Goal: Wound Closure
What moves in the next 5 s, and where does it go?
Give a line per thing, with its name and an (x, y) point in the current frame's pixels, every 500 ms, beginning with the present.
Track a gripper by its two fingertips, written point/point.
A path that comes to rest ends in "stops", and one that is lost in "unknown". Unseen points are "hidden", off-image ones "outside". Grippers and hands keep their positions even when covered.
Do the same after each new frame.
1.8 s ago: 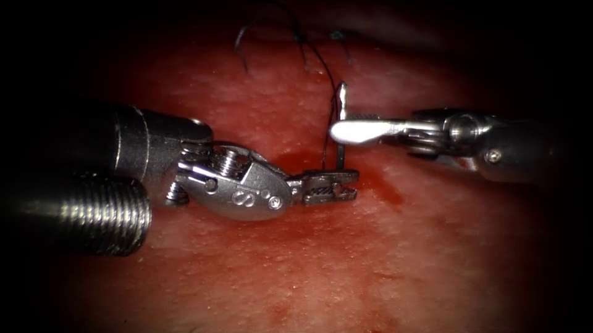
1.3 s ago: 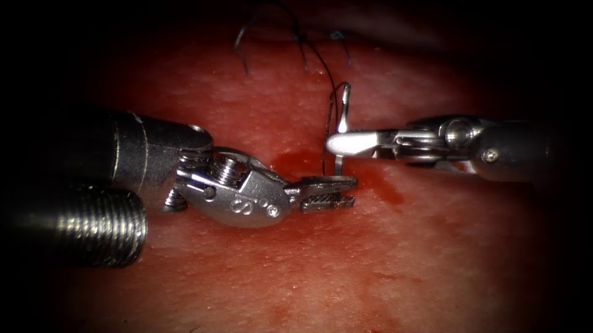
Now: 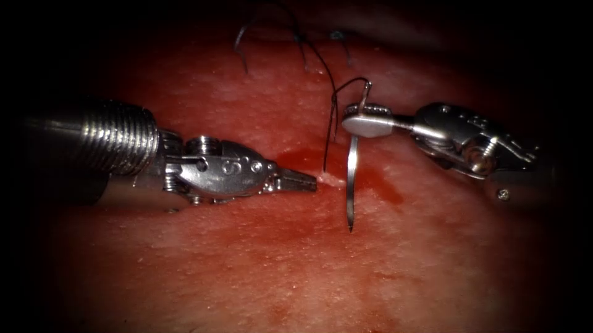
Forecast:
curved suture needle: (355, 155) (350, 157) (345, 159) (330, 154) (317, 162) (310, 179) (314, 174) (320, 167) (325, 164) stops
dark suture thread: (332, 87) (330, 89) (329, 92) (323, 96) (320, 104) (320, 115) (322, 112) (323, 107) (323, 105) stops
left gripper: (317, 179)/(316, 189) (316, 181)/(314, 188) (314, 182)/(313, 188) (310, 192)/(307, 198) (306, 199)/(302, 204) (302, 201)/(297, 206) (306, 221)/(304, 234) (311, 240)/(311, 255) (313, 249)/(313, 262) (314, 258)/(314, 269) (312, 259)/(311, 270)
right gripper: (343, 124)/(346, 111) (338, 121)/(341, 106) (333, 117)/(337, 101) (326, 114)/(322, 96) (314, 130)/(306, 112) (301, 158)/(295, 141) (308, 156)/(302, 136) (315, 144)/(312, 124) (318, 137)/(320, 120) (320, 130)/(327, 116) (316, 134)/(323, 120)

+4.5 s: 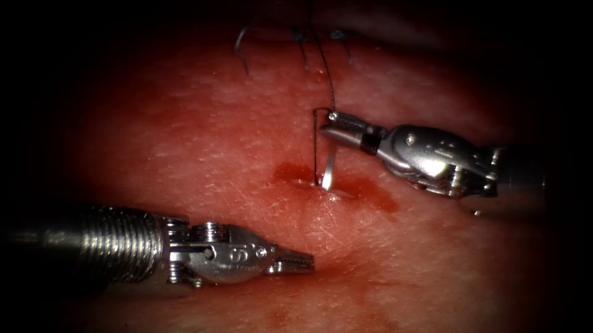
curved suture needle: (331, 162) (328, 163) (325, 165) (320, 166) (314, 170) (306, 178) (308, 183) (315, 184) (312, 188) (303, 192) (307, 192)
dark suture thread: (323, 104) (322, 102) (321, 101) (320, 100) (317, 104) (314, 110) (314, 113) (317, 114) (316, 116) stops
left gripper: (314, 258)/(314, 269) (312, 259)/(311, 270) (309, 260)/(308, 270) (308, 261)/(307, 270) (307, 265)/(305, 273) (305, 272)/(303, 279) (304, 275)/(302, 281) (302, 275)/(300, 280) (304, 274)/(302, 281) (303, 279)/(301, 286) (304, 280)/(302, 287)
right gripper: (320, 130)/(327, 116) (316, 134)/(323, 120) (313, 138)/(319, 124) (307, 140)/(312, 128) (299, 147)/(302, 139) (288, 160)/(292, 154) (290, 168)/(294, 166) (302, 175)/(305, 178) (299, 182)/(302, 191) (292, 203)/(296, 211) (294, 208)/(298, 216)

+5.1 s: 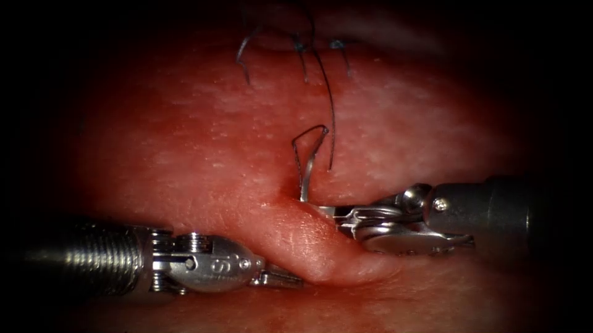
curved suture needle: (309, 192) (312, 169) (310, 161) (308, 157) (314, 156) (323, 155) (334, 148) (334, 154) (329, 160) (326, 161) (312, 157)
dark suture thread: (318, 120) (318, 105) (317, 100) (315, 97) (317, 95) (320, 94) (326, 91) (327, 94) (323, 97) (322, 98) (313, 94)
left gripper: (304, 280)/(302, 287) (299, 259)/(297, 268) (293, 250)/(293, 260) (289, 244)/(288, 255) (288, 244)/(287, 254) (288, 245)/(287, 255) (295, 237)/(294, 247) (297, 239)/(296, 249) (298, 242)/(297, 252) (297, 245)/(296, 254) (299, 250)/(299, 257)
right gripper: (295, 208)/(298, 216) (323, 222)/(319, 208) (316, 195)/(318, 170) (299, 159)/(310, 125) (301, 141)/(310, 115) (309, 131)/(312, 118) (320, 128)/(323, 120) (320, 135)/(324, 133) (314, 142)/(318, 145) (311, 141)/(315, 146) (294, 134)/(298, 141)

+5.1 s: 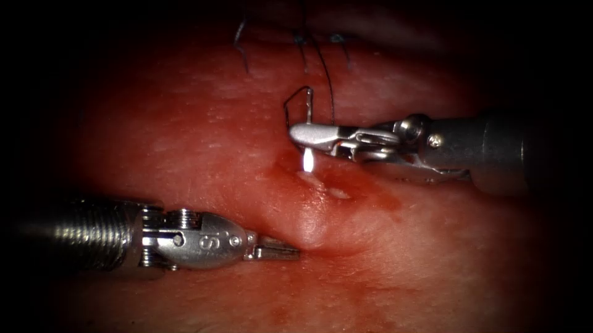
curved suture needle: (309, 155) (300, 165) (295, 174) (292, 179) (299, 165) (305, 150) (308, 142) (308, 140) (309, 139) (320, 138) (328, 145)
dark suture thread: (311, 93) (308, 100) (308, 106) (308, 109) (309, 102) (311, 95) (312, 90) (312, 89) (313, 88) (317, 85) (320, 90)
left gripper: (300, 251)/(299, 258) (299, 259)/(297, 265) (296, 263)/(294, 269) (292, 263)/(291, 269) (286, 249)/(284, 257) (279, 235)/(278, 245) (278, 203)/(278, 216) (278, 185)/(278, 199) stops
right gripper: (290, 132)/(294, 140) (278, 142)/(283, 150) (281, 168)/(285, 177) (285, 187)/(289, 194) (298, 181)/(303, 175) (312, 175)/(318, 156) (322, 150)/(334, 119) (302, 117)/(319, 86) (291, 107)/(302, 88) (307, 105)/(312, 93) (321, 116)/(324, 114)

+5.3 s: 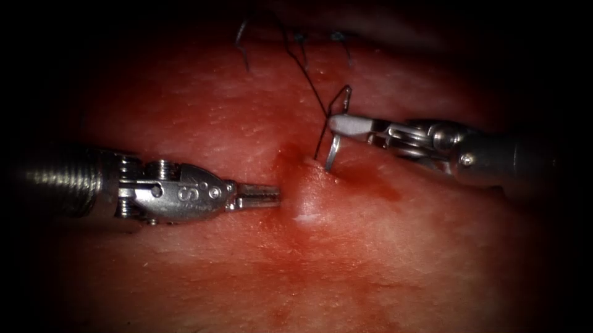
curved suture needle: (334, 150) (331, 164) (327, 143) (327, 142) (326, 141) (324, 141) (325, 141) (328, 141) (333, 142) stops
right gripper: (329, 122)/(332, 127) (326, 133)/(330, 140) (274, 212)/(279, 218) (310, 155)/(314, 148) (334, 139)/(342, 106) (308, 134)/(324, 99) (303, 125)/(322, 93) (307, 124)/(325, 95) (316, 122)/(331, 95) (320, 122)/(334, 97) (308, 129)/(325, 107)

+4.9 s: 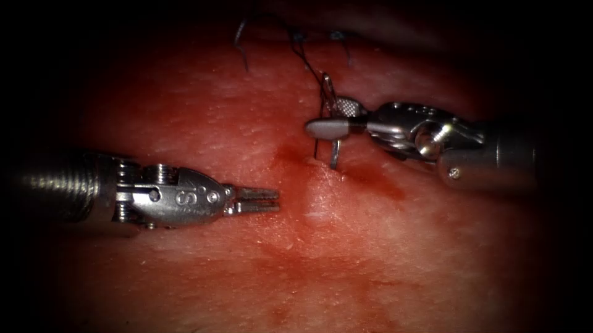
curved suture needle: (334, 142) (330, 142) (331, 142) (350, 118) (370, 94) (389, 70) (362, 95) (351, 122) (340, 138) stops
dark suture thread: (319, 87) (316, 89) (317, 89) (326, 87) (336, 85) (346, 83) (335, 86) (331, 87) (326, 89) stops
left gripper: (279, 193)/(280, 207) (278, 193)/(279, 207) (280, 195)/(280, 209) (285, 197)/(285, 211) (291, 199)/(291, 213) (296, 201)/(296, 215) (296, 202)/(296, 216) (296, 202)/(296, 217) (296, 209)/(297, 223) (299, 219)/(299, 233) (303, 228)/(304, 242)
right gripper: (306, 129)/(326, 104) (316, 130)/(322, 119) (317, 128)/(323, 117) (340, 98)/(347, 85) (363, 68)/(370, 53) (386, 39)/(394, 21) (364, 61)/(371, 44) (350, 89)/(357, 74) (337, 107)/(344, 90) (335, 112)/(340, 98) (331, 117)/(335, 105)

